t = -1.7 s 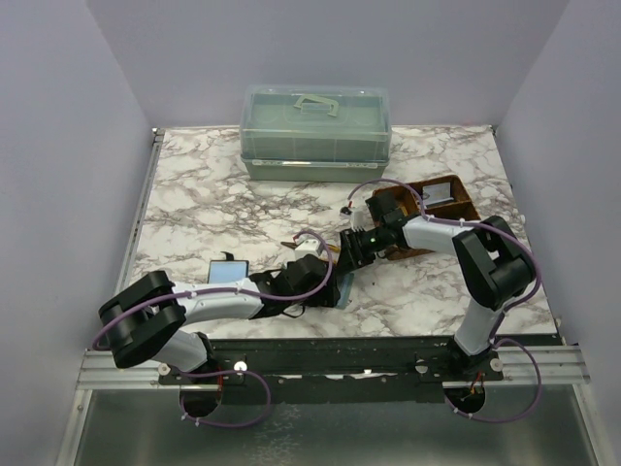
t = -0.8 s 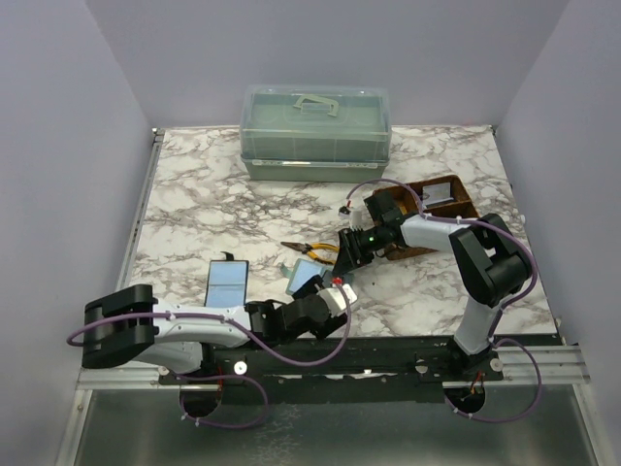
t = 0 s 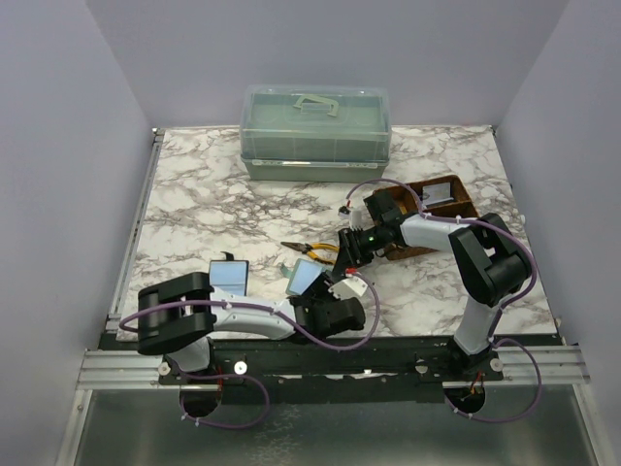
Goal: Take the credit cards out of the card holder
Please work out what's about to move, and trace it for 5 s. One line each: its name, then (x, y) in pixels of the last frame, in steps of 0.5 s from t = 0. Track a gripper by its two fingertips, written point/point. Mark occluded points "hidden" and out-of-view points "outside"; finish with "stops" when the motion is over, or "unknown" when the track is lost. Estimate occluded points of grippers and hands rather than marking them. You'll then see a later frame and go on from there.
robot's left gripper: (315, 293)/(335, 309) (309, 285)/(333, 297) (311, 292)/(333, 306) (312, 293)/(329, 303) (312, 292)/(324, 299) (312, 293)/(323, 298) (306, 287)/(327, 296) (306, 286)/(328, 294) (310, 287)/(330, 294) (311, 287)/(330, 293) (321, 293)/(339, 298)

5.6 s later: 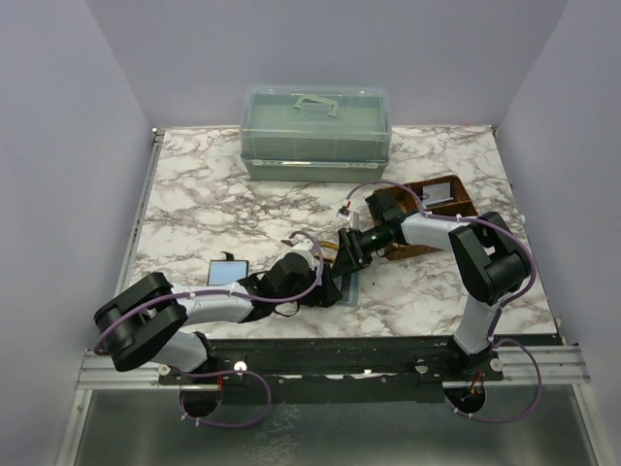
robot's left gripper: (322, 292)/(341, 295) (318, 290)/(338, 292) (317, 288)/(334, 288) (320, 286)/(332, 286) (320, 286)/(330, 286) (314, 282)/(324, 280) (321, 284)/(327, 282) (323, 283)/(329, 283) (331, 283)/(335, 284) (334, 284)/(334, 284) (329, 282)/(329, 282)

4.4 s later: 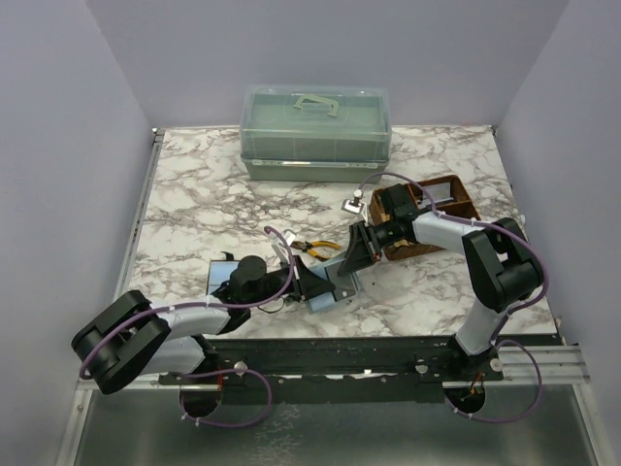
light blue-green card holder: (330, 284) (326, 282) (321, 280) (321, 277) (321, 275) (324, 273) (328, 273) (322, 274) (319, 273) (318, 273) (323, 271)
black credit card: (340, 282) (336, 280) (332, 278) (334, 275) (336, 272) stops
robot's left gripper: (334, 283)/(334, 283) (328, 282)/(328, 282) (322, 282)/(322, 282) (319, 284)/(320, 284) (324, 278)/(328, 279) (326, 277)/(330, 277) (332, 277)/(332, 277) (324, 279)/(324, 279) (317, 281)/(317, 281) (321, 276)/(323, 277) (321, 275)/(326, 275)

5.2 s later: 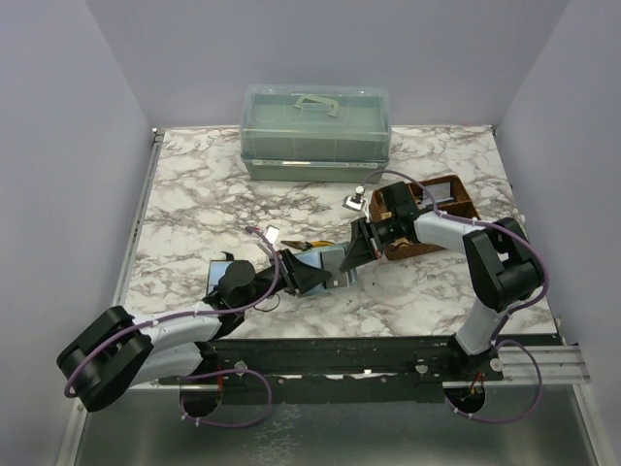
black credit card: (335, 268) (329, 270) (324, 271) (324, 273) (329, 272) (332, 270) (332, 269) (332, 268) (332, 268) (326, 269) (312, 270)
robot's left gripper: (324, 271)/(330, 271) (329, 271)/(329, 271) (315, 278)/(315, 278) (315, 279)/(315, 279) (324, 275)/(324, 275) (316, 274)/(316, 274) (309, 271)/(309, 271) (315, 268)/(320, 268) (321, 267)/(324, 266) (318, 268)/(318, 268) (306, 268)/(306, 268)

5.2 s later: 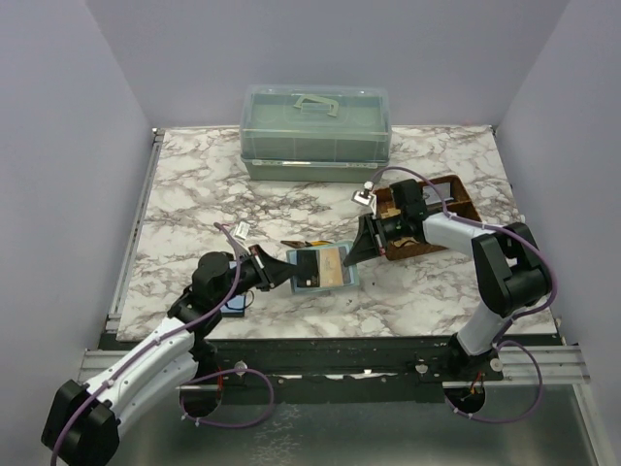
light blue-green card holder: (323, 269) (324, 272) (322, 280) stops
black credit card: (308, 269) (299, 265) (304, 264) (311, 260) (337, 252) (356, 245) (383, 239) (412, 233) (441, 228) stops
robot's left gripper: (298, 266)/(298, 266) (291, 264)/(291, 264) (295, 263)/(295, 263) (301, 260)/(301, 260) (325, 250)/(325, 250) (348, 240)/(348, 240) (334, 238)/(344, 241) (297, 249)/(312, 248) (295, 254)/(310, 253) (295, 257)/(310, 255) (297, 260)/(313, 255)
robot's right gripper: (344, 263)/(344, 263) (343, 267)/(343, 267) (341, 276)/(344, 274) (347, 258)/(350, 249) (361, 247)/(357, 242) (361, 248)/(358, 246) (360, 230)/(360, 230) (437, 200)/(437, 200) (465, 217)/(465, 217) (466, 229)/(465, 223) (451, 187)/(456, 177)

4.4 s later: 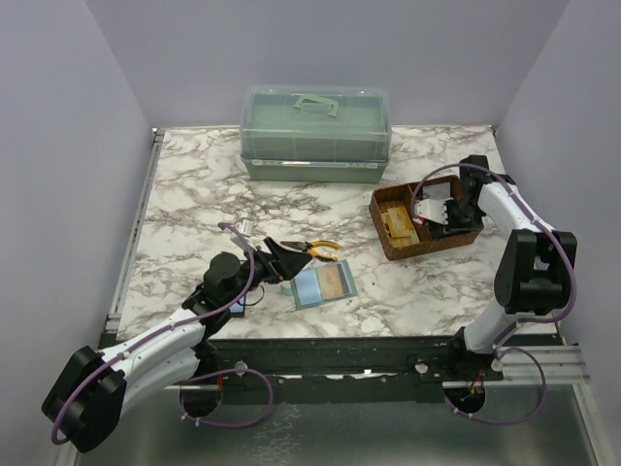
robot's left gripper: (295, 257)/(310, 255) (297, 259)/(313, 254) (307, 271)/(322, 266) (316, 278)/(335, 272) (308, 287)/(328, 282) (311, 282)/(329, 278) (308, 287)/(325, 282) (310, 289)/(328, 287) (311, 293)/(330, 293) (313, 284)/(335, 285) (309, 287)/(329, 284)
robot's right gripper: (466, 232)/(465, 226) (457, 188)/(461, 178) (389, 247)/(389, 227) (355, 263)/(356, 256) (338, 273)/(343, 272) (333, 272)/(342, 272) (331, 275)/(340, 276) (328, 279)/(336, 281) (326, 279)/(334, 282) (328, 258)/(334, 254) (340, 266)/(346, 262)

